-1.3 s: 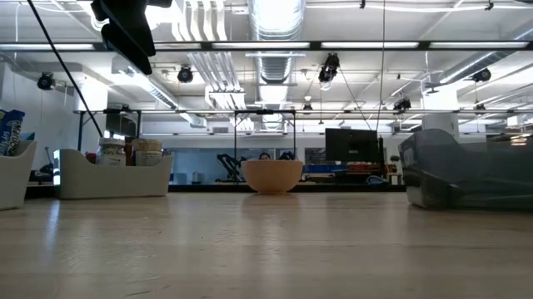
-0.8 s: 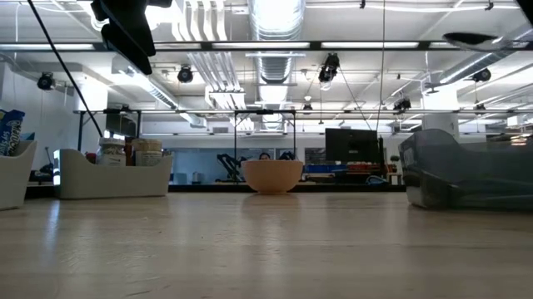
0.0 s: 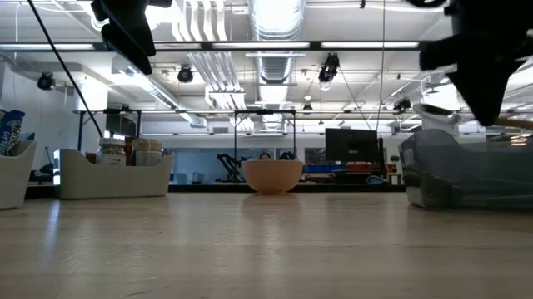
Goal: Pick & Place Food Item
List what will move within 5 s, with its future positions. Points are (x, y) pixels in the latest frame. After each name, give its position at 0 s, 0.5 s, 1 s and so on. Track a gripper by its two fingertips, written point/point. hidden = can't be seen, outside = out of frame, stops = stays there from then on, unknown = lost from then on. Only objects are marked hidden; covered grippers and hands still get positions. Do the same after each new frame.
metal spoon with wooden handle: (486, 120) (481, 159) (481, 178) (481, 187) stops
robot's left gripper: (150, 74)/(153, 57) (150, 74)/(153, 57) (150, 74)/(153, 57) (150, 74)/(153, 57) (150, 74)/(153, 57) (150, 74)/(153, 57) (150, 74)/(153, 57) (150, 74)/(153, 57) (168, 67)/(174, 54) (148, 65)/(146, 37) (138, 88)/(133, 64)
robot's right gripper: (492, 122)/(491, 122) (480, 164)/(479, 165) (483, 176)/(479, 178) (467, 163)/(462, 164) (479, 131)/(470, 131) (422, 63)/(408, 64) outside outside outside outside outside

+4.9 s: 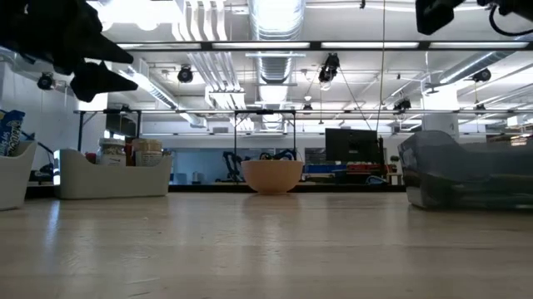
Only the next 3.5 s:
robot's left gripper: (137, 86)/(132, 61) (143, 107)/(136, 90) (141, 116)/(124, 99) stops
robot's right gripper: outside outside outside/(491, 1) outside outside stops

